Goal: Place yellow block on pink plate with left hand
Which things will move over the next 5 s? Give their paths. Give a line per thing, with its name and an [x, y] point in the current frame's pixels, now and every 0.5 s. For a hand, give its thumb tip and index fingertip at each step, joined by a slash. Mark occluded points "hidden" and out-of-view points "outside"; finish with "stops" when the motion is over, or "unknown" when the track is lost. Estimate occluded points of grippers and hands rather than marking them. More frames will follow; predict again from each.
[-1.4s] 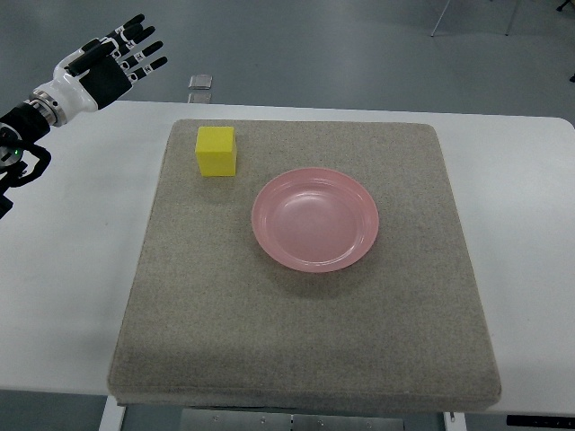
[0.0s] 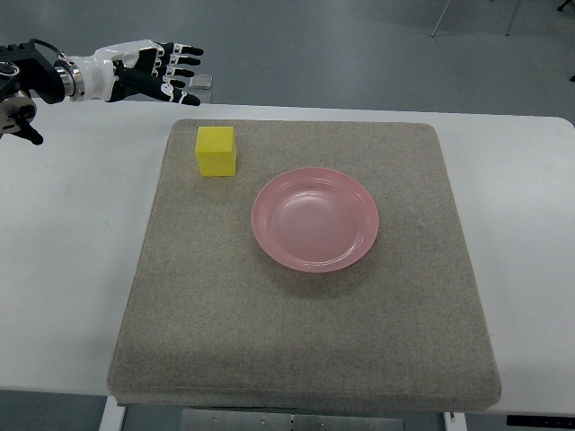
yellow block: [216, 151] [216, 151] [216, 151] [216, 151] [224, 155] [259, 164] [294, 174] [313, 207] [311, 208] [308, 209] [305, 210]
black and white robot hand: [199, 101]/[202, 52] [200, 137]/[220, 79] [207, 163]/[236, 107] [213, 175]/[240, 124] [216, 173]/[235, 131] [250, 183]/[273, 140] [283, 193]/[311, 149] [300, 223]/[335, 185] [296, 222]/[338, 191] [294, 174]/[322, 122] [280, 125]/[293, 63]

